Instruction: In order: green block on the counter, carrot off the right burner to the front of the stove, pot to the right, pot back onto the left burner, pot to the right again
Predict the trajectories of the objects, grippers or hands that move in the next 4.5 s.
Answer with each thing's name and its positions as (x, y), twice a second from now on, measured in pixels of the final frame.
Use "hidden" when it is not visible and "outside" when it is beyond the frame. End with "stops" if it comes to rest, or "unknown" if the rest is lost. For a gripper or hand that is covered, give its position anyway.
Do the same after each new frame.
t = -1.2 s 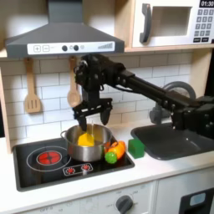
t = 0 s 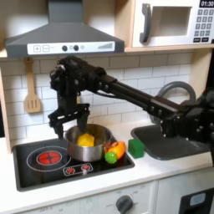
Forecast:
gripper: (70, 130) (52, 137) (47, 143) (49, 145) (52, 147) (70, 134) (94, 132) (122, 139) (135, 142) (135, 142)

